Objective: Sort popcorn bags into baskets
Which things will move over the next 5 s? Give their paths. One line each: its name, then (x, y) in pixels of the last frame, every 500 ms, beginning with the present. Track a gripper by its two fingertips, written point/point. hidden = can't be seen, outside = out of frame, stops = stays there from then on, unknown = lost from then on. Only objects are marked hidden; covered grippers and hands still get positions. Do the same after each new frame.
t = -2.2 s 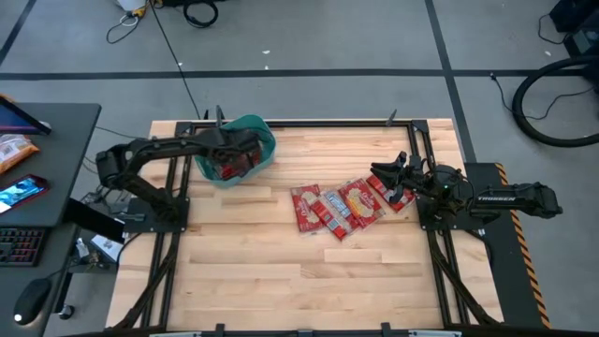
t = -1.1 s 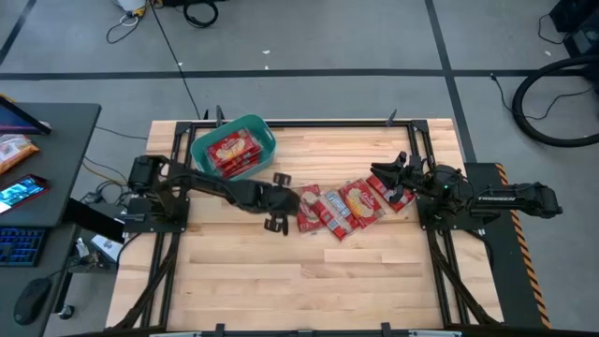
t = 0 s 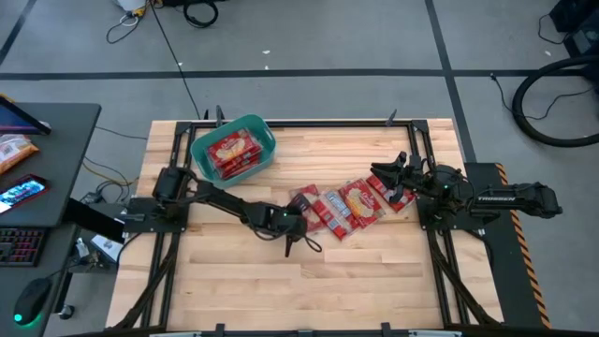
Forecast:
red popcorn bag: (309, 208) (299, 207) (263, 174) (238, 149) (232, 148) stops
robot's left gripper: (301, 212)/(300, 213) (291, 208)/(290, 208) (257, 183)/(257, 184) (233, 161)/(233, 162) (228, 148)/(228, 149) (232, 146)/(238, 154) (267, 181)/(271, 189) (310, 206)/(308, 215) (328, 213)/(324, 224) (329, 207)/(324, 216) (326, 208)/(324, 211)

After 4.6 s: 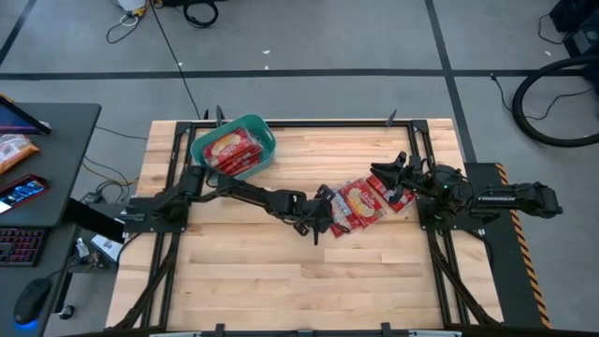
red and white popcorn bag: (337, 213) (339, 211) (324, 210) (280, 172) (242, 145) (230, 142) (227, 146) stops
robot's left gripper: (329, 206)/(323, 215) (325, 209)/(324, 210) (314, 206)/(314, 207) (269, 174)/(270, 174) (233, 152)/(233, 152) (221, 143)/(221, 143) (220, 148)/(221, 150) (268, 164)/(270, 171) (289, 188)/(289, 195) (275, 197)/(275, 202) (261, 188)/(262, 193)

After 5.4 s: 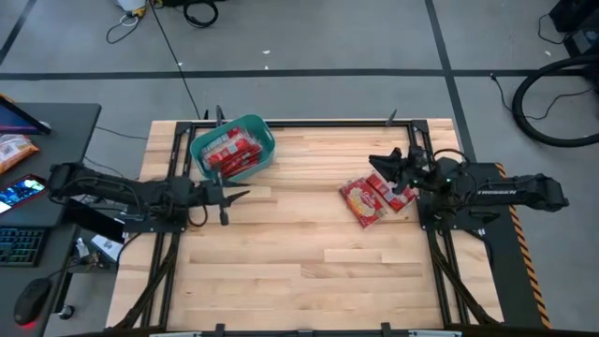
red popcorn bag: (362, 202) (362, 202) (362, 202) (362, 202) (362, 202) (365, 202) (367, 199) (342, 195) (308, 194) (280, 198) (270, 198)
robot's left gripper: (250, 185)/(251, 191) (242, 186)/(243, 191) (243, 189)/(243, 195) (243, 191)/(243, 196) (243, 191)/(243, 196) (243, 191)/(243, 196) (243, 191)/(243, 196) (243, 191)/(243, 196) (241, 188)/(242, 193) (254, 191)/(255, 206) (261, 196)/(261, 205)
robot's right gripper: (369, 159)/(369, 156) (338, 173)/(340, 169) (330, 182)/(333, 177) (356, 196)/(359, 191) (348, 213)/(353, 204) (351, 214)/(357, 204) (357, 212)/(359, 209) (347, 205)/(347, 205) (310, 198)/(310, 198) (287, 202)/(287, 202) (276, 200)/(276, 200)

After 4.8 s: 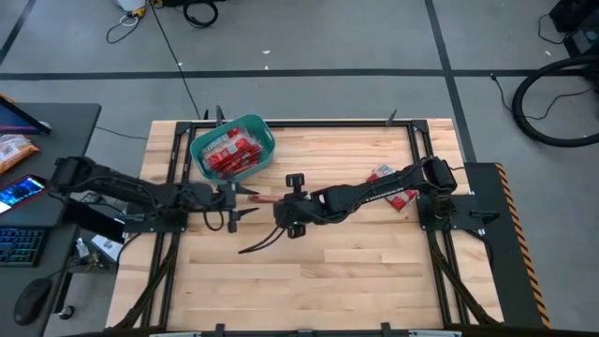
red popcorn bag: (271, 199) (268, 197) (256, 172) (244, 153) (231, 136) (229, 136) (229, 140) stops
robot's left gripper: (260, 194)/(260, 208) (261, 199)/(261, 200) (247, 177)/(247, 179) (235, 158)/(236, 160) (225, 141)/(226, 143) (221, 140)/(222, 141) (221, 142)/(226, 148) (215, 135)/(225, 145) (234, 152)/(238, 164) (233, 153)/(237, 160) (223, 149)/(226, 155)
robot's right gripper: (279, 202)/(279, 202) (280, 196)/(280, 194) (308, 183)/(312, 173) (331, 191)/(336, 182) (333, 195)/(338, 186) (331, 195)/(336, 186) (329, 195)/(334, 186) (329, 195)/(333, 186) (329, 203)/(334, 193) (328, 194)/(334, 186) (345, 198)/(350, 190)

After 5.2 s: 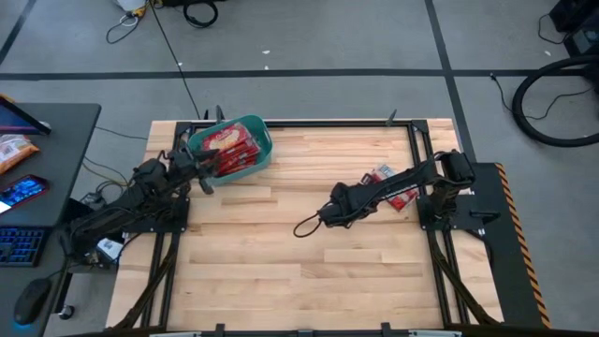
red and white popcorn bag: (391, 189) (391, 189) (391, 189) (392, 190) (377, 188) (335, 179) (285, 183) (249, 158) (232, 141) (227, 132) (235, 134)
robot's left gripper: (220, 149)/(223, 155) (222, 154)/(225, 159) (223, 156)/(225, 161) (223, 156)/(225, 161) (228, 168)/(230, 173) (228, 168)/(230, 174) (236, 176)/(237, 184) (230, 170)/(232, 178) (232, 177)/(232, 185) (233, 186)/(232, 195) (233, 187)/(232, 196)
robot's right gripper: (353, 203)/(358, 195) (360, 202)/(365, 194) (378, 196)/(384, 190) (377, 197)/(383, 190) (374, 195)/(374, 194) (330, 182)/(330, 182) (287, 191)/(287, 191) (255, 168)/(255, 168) (238, 145)/(238, 145) (230, 137)/(230, 137) (236, 134)/(236, 130)

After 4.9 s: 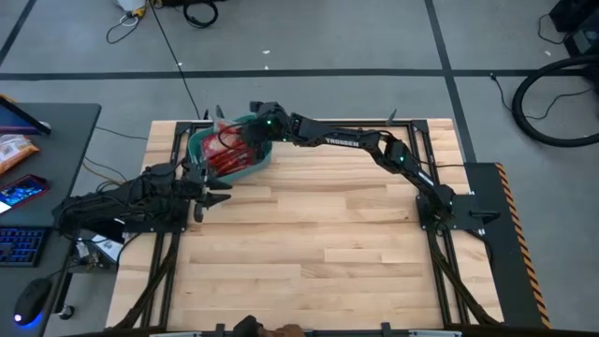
robot's left gripper: (233, 187)/(232, 196) (233, 185)/(233, 193) (233, 178)/(233, 187) (230, 173)/(232, 182) (231, 170)/(233, 178) (232, 171)/(234, 180) (232, 171)/(234, 179) (232, 171)/(234, 179) (228, 166)/(230, 175) stops
robot's right gripper: (236, 133)/(236, 131) (239, 138)/(239, 131) (271, 154)/(273, 148) (296, 171)/(297, 168) (327, 172)/(328, 170) (347, 178)/(348, 176) (360, 182)/(361, 180) stops

